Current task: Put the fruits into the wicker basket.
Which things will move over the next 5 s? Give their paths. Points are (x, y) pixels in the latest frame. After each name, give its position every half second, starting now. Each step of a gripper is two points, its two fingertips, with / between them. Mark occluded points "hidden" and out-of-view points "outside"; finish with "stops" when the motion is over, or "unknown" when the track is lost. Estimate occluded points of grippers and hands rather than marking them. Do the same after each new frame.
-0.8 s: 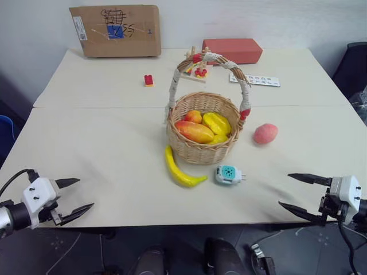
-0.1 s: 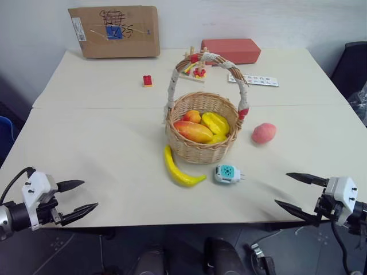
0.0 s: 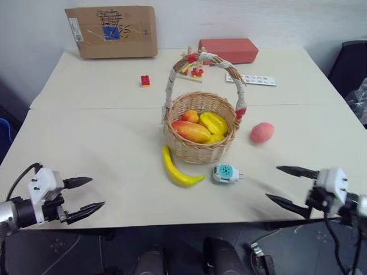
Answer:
white and teal plug-in device: (229, 175) (231, 175) (284, 169) (325, 167) (341, 170) (346, 172) stops
yellow banana: (178, 171) (180, 172) (180, 172) (177, 172) (176, 172) (179, 172) (183, 172) (161, 166) (181, 143) (210, 126) (218, 117)
wicker basket: (202, 118) (206, 119) (206, 119) (202, 118) (200, 118) (204, 118) (209, 119) (212, 117) (219, 116) (223, 115) (222, 113)
left gripper: (93, 179)/(106, 202) (146, 173)/(152, 205) (152, 175)/(158, 207) (144, 167)/(152, 195) (94, 167)/(108, 188) (119, 161)/(136, 171) (168, 161)/(179, 166) (156, 160)/(161, 164) (179, 136)/(181, 144) (204, 111)/(206, 126) (204, 93)/(208, 114)
right gripper: (276, 167)/(265, 194) (228, 162)/(221, 186) (280, 158)/(270, 175) (326, 150)/(306, 162) (300, 154)/(285, 176) (265, 156)/(256, 186) (261, 148)/(249, 178) (263, 148)/(250, 177) (277, 158)/(263, 185) (292, 162)/(274, 187) (302, 160)/(280, 182)

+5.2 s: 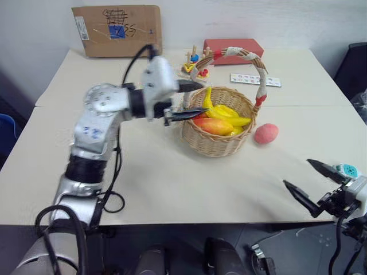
white and teal plug-in device: (347, 173) (347, 173) (347, 173) (347, 173) (339, 170) (348, 174) hidden (336, 166) hidden (341, 167) (342, 168)
yellow banana: (221, 113) (221, 113) (221, 113) (221, 113) (215, 112) (219, 111) (216, 110) (213, 110) (227, 114) (295, 120) (317, 120)
pink peach: (266, 133) (266, 133) (266, 133) (272, 139) (263, 139) (231, 103) (227, 103) (225, 105) (243, 111) (314, 127) (334, 131)
wicker basket: (221, 112) (221, 112) (221, 112) (221, 111) (215, 111) (219, 110) (216, 109) (213, 109) (228, 112) (295, 119) (314, 118)
left gripper: (204, 86)/(209, 109) (171, 101)/(177, 130) (162, 103)/(171, 137) (158, 111)/(168, 144) (139, 124)/(152, 152) (140, 120)/(154, 147) (141, 120)/(155, 147) (146, 119)/(158, 148) (146, 121)/(159, 150) (159, 117)/(169, 145) (150, 128)/(159, 155)
right gripper: (307, 159)/(283, 180) (306, 139)/(283, 151) (288, 115)/(270, 119) (280, 127)/(267, 131) (263, 125)/(253, 137) (243, 100)/(230, 110) (257, 112)/(247, 128) (252, 85)/(244, 103) (250, 95)/(247, 101) (324, 109)/(320, 113) (353, 124)/(343, 131)

